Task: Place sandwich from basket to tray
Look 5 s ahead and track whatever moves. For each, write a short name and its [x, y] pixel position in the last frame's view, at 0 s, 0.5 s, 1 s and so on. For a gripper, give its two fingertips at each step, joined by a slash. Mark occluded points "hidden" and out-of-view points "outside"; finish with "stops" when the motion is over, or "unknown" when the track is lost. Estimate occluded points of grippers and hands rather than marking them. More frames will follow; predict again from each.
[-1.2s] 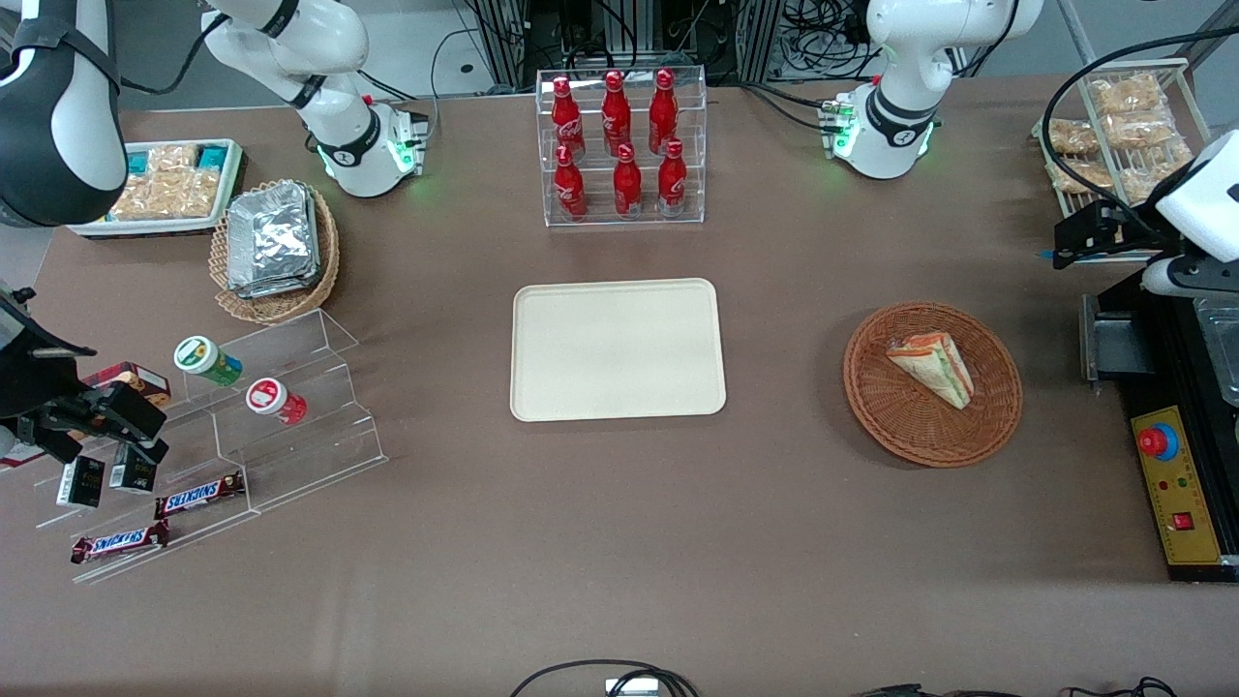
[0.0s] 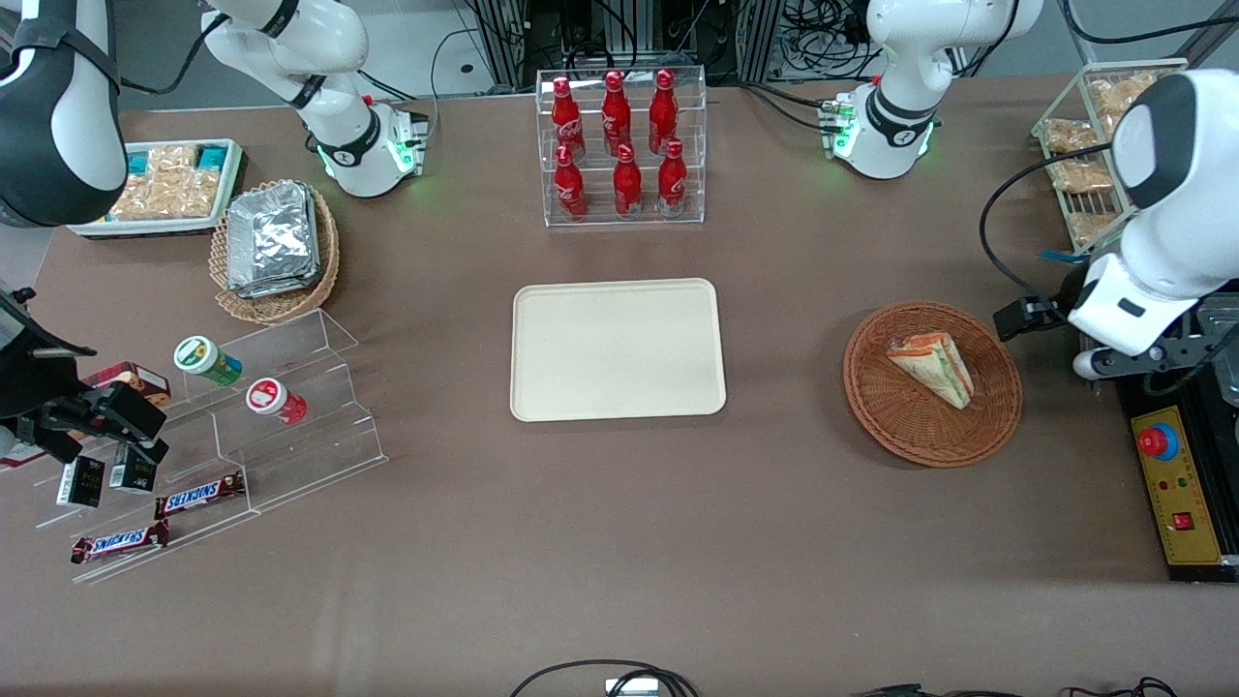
wrapped triangular sandwich: [933, 366] [933, 366] [933, 366] [933, 366] [934, 366] [943, 367] [952, 368] [963, 353] [887, 340] [794, 329] [721, 319]
gripper: [1002, 336]/[1071, 325] [962, 352]/[1017, 330] [945, 364]/[992, 337] [924, 377]/[965, 349] [915, 380]/[953, 351] [916, 375]/[939, 358] [927, 371]/[940, 361] [972, 343]/[982, 337] [873, 326]/[886, 323] [773, 306]/[787, 306] [714, 299]/[724, 301]

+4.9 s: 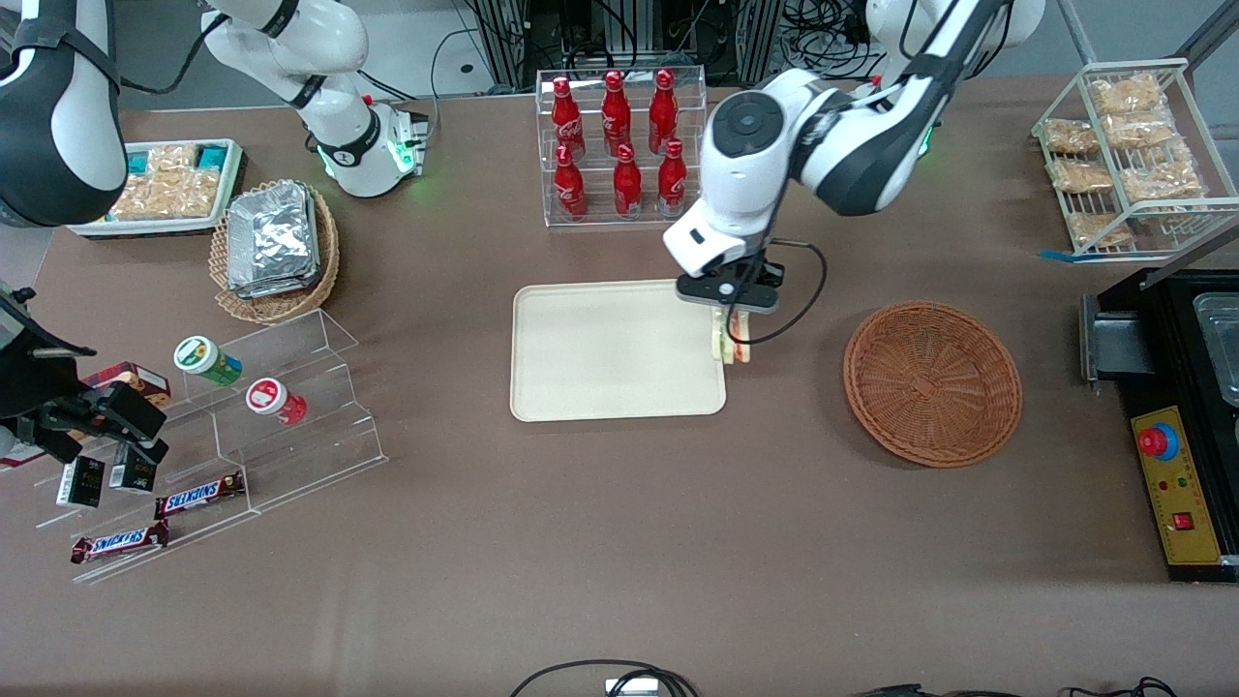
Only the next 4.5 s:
wrapped triangular sandwich: [732, 319] [680, 319] [675, 320] stops
gripper: [725, 300]/[737, 301] [677, 306]/[685, 307] [665, 310]/[673, 311] [658, 312]/[678, 314] [639, 316]/[688, 315] [664, 353]/[718, 341] [739, 407]/[795, 381] [816, 426]/[874, 393] [878, 409]/[943, 382] [995, 345]/[1072, 329]

